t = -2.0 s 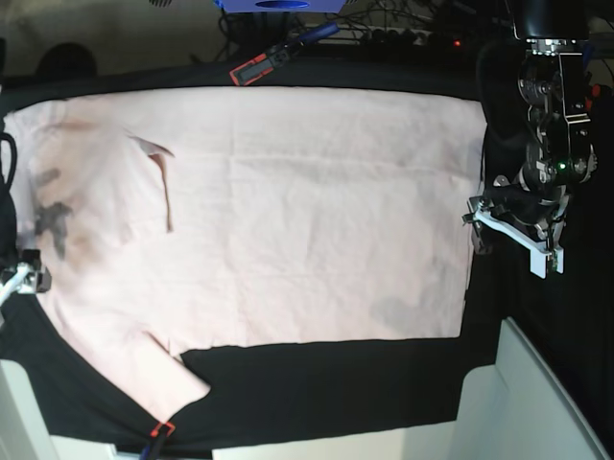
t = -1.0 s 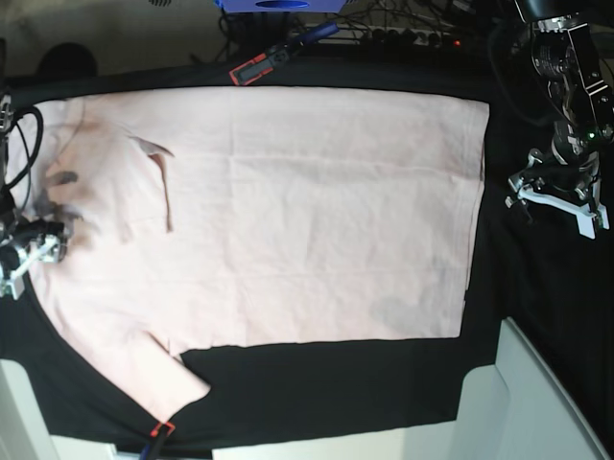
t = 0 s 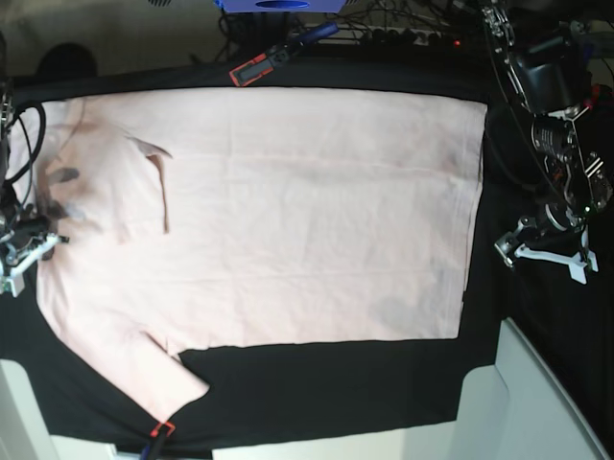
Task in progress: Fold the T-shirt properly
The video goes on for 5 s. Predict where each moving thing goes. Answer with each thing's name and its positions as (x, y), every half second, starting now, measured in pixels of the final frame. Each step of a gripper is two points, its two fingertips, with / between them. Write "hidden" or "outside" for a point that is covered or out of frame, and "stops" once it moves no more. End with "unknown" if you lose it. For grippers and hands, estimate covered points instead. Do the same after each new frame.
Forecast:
robot's left gripper: (546, 228)/(507, 260) (540, 222)/(498, 249) (519, 232)/(484, 265) (508, 253)/(467, 281) (493, 255)/(454, 284) (471, 263)/(427, 284) (454, 265)/(442, 271) (448, 267)/(447, 267) (461, 287)/(460, 288) (467, 289)/(466, 290) (466, 298)/(465, 298)
robot's right gripper: (52, 244)/(49, 244) (52, 244)/(49, 244) (52, 244)/(49, 244) (52, 244)/(49, 244) (52, 244)/(49, 244) (51, 244)/(48, 244) (51, 244)/(48, 244) (51, 244)/(48, 244) (52, 249)/(48, 249) (44, 257)/(41, 256) (33, 264)/(30, 263)

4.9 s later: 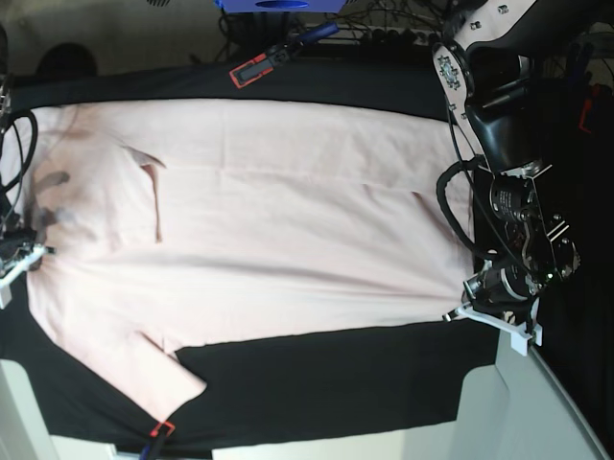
pale pink T-shirt: (241, 229) (231, 226) (222, 224) (220, 220) (217, 217) (217, 217) (217, 217) (217, 217) (217, 217) (217, 217) (212, 206)
robot's left gripper: (466, 303)/(465, 304) (467, 284)/(467, 284) (468, 259)/(467, 260) (451, 200)/(451, 200) (460, 190)/(452, 193) (495, 212)/(457, 228) (497, 244)/(463, 262) (487, 205)/(453, 222) (469, 213)/(435, 231) (449, 220)/(448, 220) (461, 221)/(460, 221)
robot's right gripper: (37, 264)/(34, 263) (15, 283)/(14, 282) (16, 252)/(15, 251) (19, 220)/(18, 220) (26, 210)/(15, 206) (9, 248)/outside (36, 293)/(7, 286) (37, 264)/(9, 255) (40, 241)/(12, 233) (30, 238)/(29, 238) (17, 236)/(16, 236)

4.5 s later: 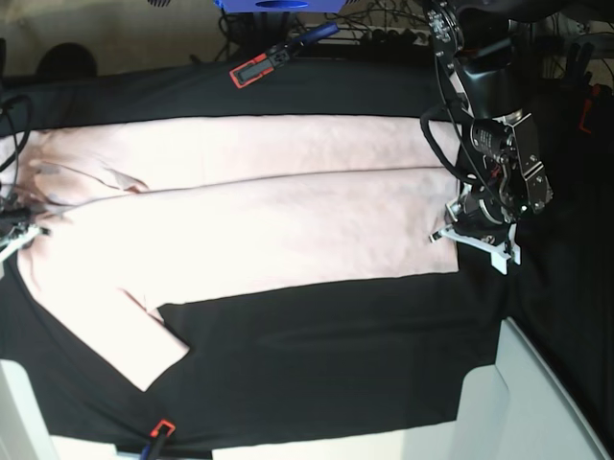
pale pink T-shirt: (217, 217) (212, 206) (206, 196) (203, 190) stops
robot's left gripper: (449, 220)/(448, 220) (461, 221)/(460, 221) (470, 200)/(469, 201) (467, 187)/(466, 187) (491, 187)/(450, 200) (516, 219)/(477, 238) (530, 211)/(491, 229) (531, 213)/(493, 231) (479, 227)/(444, 250) (465, 235)/(436, 261) (451, 233)/(418, 256)
robot's right gripper: (30, 238)/(29, 238) (17, 236)/(16, 236) (4, 212)/(3, 212) (8, 185)/(5, 185) outside outside (31, 238)/(5, 232) (25, 230)/(22, 230) stops

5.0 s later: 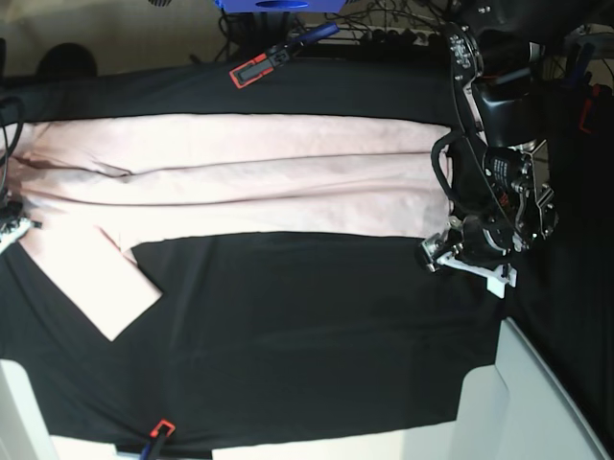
pale pink T-shirt: (201, 189) (201, 189) (201, 189) (201, 189) (201, 189) (201, 189) (201, 189) (201, 189) (201, 189) (206, 192) (212, 203)
robot's left gripper: (451, 233)/(418, 256) (433, 243)/(418, 254) (429, 244)/(424, 248) (433, 253)/(433, 254) (439, 253)/(438, 253) (467, 234)/(440, 255) (455, 226)/(429, 247) (446, 234)/(418, 252) (428, 243)/(427, 244) (439, 262)/(438, 263) (449, 293)/(448, 294)
robot's right gripper: (25, 228)/(24, 228) (25, 228)/(24, 228) (25, 228)/(24, 228) (25, 228)/(24, 228) (25, 228)/(23, 227) (25, 228)/(23, 227) (25, 226)/(24, 226) (25, 224)/(24, 224) (26, 223)/(24, 222) (23, 240)/(22, 240) (12, 265)/(11, 265)

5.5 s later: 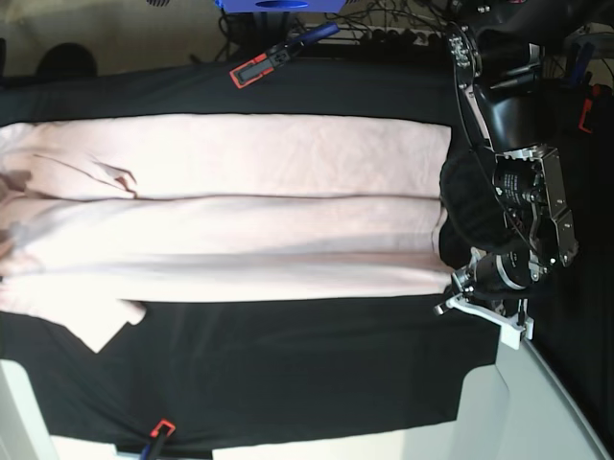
pale pink T-shirt: (216, 214) (219, 220) (221, 227) (222, 230) (215, 213) (210, 200) (206, 195) stops
robot's left gripper: (449, 299)/(447, 299) (454, 317)/(452, 318) (459, 340)/(458, 341) (460, 350)/(458, 350) (458, 316)/(457, 317) (450, 269)/(449, 270) (433, 233)/(432, 234) (435, 212)/(433, 213) (457, 209)/(412, 219) (506, 235)/(464, 255) (511, 232)/(470, 253)
robot's right gripper: outside outside outside outside outside outside outside outside (5, 186)/outside outside (52, 273)/(24, 283)

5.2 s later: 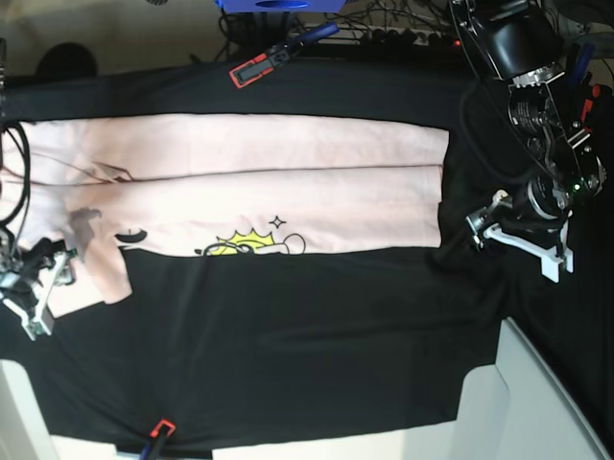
pale pink T-shirt: (204, 192) (204, 192) (204, 192) (204, 192) (205, 191) (208, 189) (214, 186) stops
robot's left gripper: (512, 225)/(470, 246) (511, 226)/(469, 246) (511, 225)/(469, 246) (511, 225)/(469, 245) (508, 225)/(466, 245) (509, 225)/(467, 245) (509, 225)/(467, 245) (509, 225)/(467, 245) (509, 225)/(467, 245) (500, 232)/(460, 254) (474, 206)/(450, 242)
robot's right gripper: (70, 276)/(42, 284) (110, 284)/(78, 298) (125, 260)/(98, 270) (112, 266)/(111, 267) (94, 287)/(94, 287) (81, 244)/(80, 245) (99, 197)/(98, 198) (103, 160)/(102, 160) (125, 132)/(88, 143) (98, 157)/(55, 166) (99, 155)/(56, 165)

